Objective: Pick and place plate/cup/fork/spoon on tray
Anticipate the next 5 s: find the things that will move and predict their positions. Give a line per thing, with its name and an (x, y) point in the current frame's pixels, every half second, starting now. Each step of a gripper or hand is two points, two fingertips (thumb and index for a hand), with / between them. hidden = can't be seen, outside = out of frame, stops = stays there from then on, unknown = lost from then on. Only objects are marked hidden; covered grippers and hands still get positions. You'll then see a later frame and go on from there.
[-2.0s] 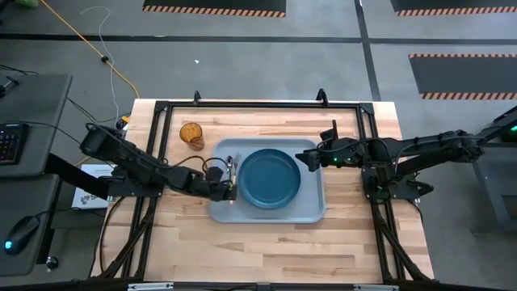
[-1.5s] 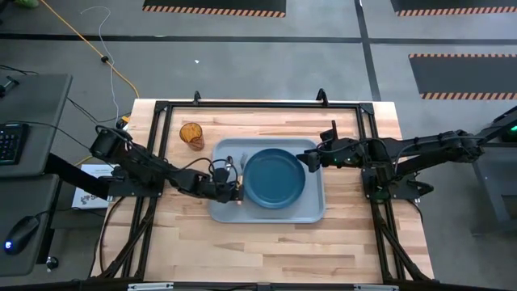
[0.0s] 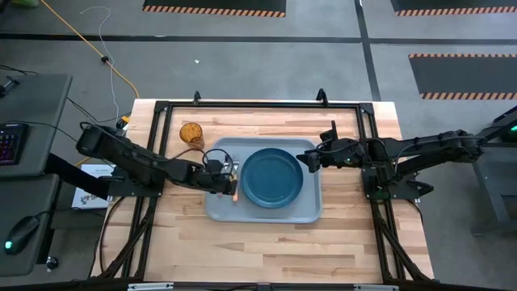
amber cup: (192, 136) (192, 136) (192, 136) (192, 136) (192, 136) (204, 133) (247, 132) (289, 139) (307, 148) (304, 149) (298, 149)
robot's left gripper: (226, 187)/(234, 188) (225, 153)/(229, 154) (202, 113)/(208, 119) (195, 128)/(201, 135) (192, 141)/(200, 149) (201, 145)/(202, 146) (236, 129)/(236, 129) (290, 142)/(290, 142) (311, 156)/(311, 156) (298, 156)/(298, 156) (294, 157)/(294, 157)
robot's right gripper: (297, 156)/(304, 153) (297, 155)/(304, 152) (295, 153)/(302, 150) (295, 154)/(302, 151) (295, 154)/(302, 151) (296, 152)/(303, 150) (307, 130)/(308, 127) (317, 120)/(316, 115) stops

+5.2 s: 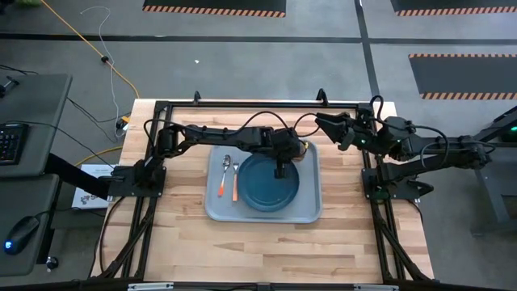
robot's left gripper: (292, 158)/(292, 158) (292, 155)/(292, 159) (296, 152)/(297, 162) (295, 145)/(296, 158) (280, 115)/(282, 125) (253, 113)/(254, 122) (254, 117)/(253, 126) (254, 120)/(253, 128) (247, 136)/(247, 137) (229, 141)/(229, 141) (206, 142)/(206, 142)
robot's right gripper: (316, 119)/(317, 115) (316, 119)/(316, 115) (316, 119)/(316, 115) (315, 122)/(315, 117) (324, 127)/(322, 119) (322, 134)/(320, 126) (322, 135)/(320, 126) (322, 135)/(321, 126) (319, 147)/(319, 146) (320, 151)/(320, 151) (320, 153)/(320, 153)

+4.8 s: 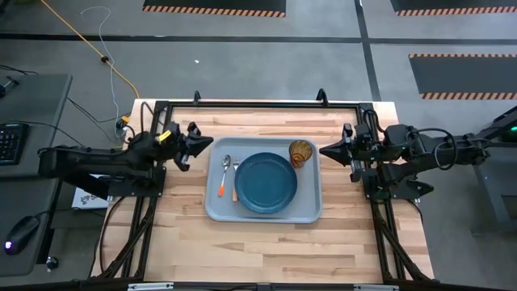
robot's left gripper: (214, 139)/(214, 139) (201, 146)/(201, 146) (202, 150)/(202, 150) (206, 150)/(206, 150) (206, 150)/(206, 150) (207, 149)/(207, 149) (206, 153)/(206, 153) (194, 168)/(194, 168) (199, 185)/(199, 185) stops
robot's right gripper: (320, 151)/(320, 151) (320, 153)/(320, 153) (322, 154)/(322, 154) (348, 165)/(348, 165) (343, 175)/(343, 175) (327, 182)/(327, 182) stops

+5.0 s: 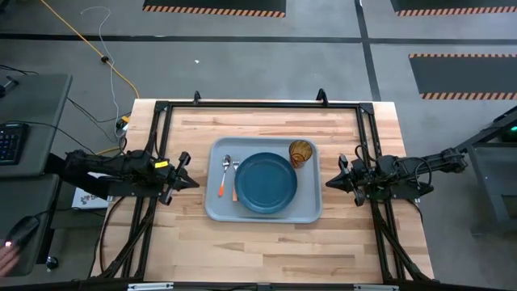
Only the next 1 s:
human hand: (0, 250)/(11, 244) (4, 234)/(25, 217) (4, 234)/(23, 219)

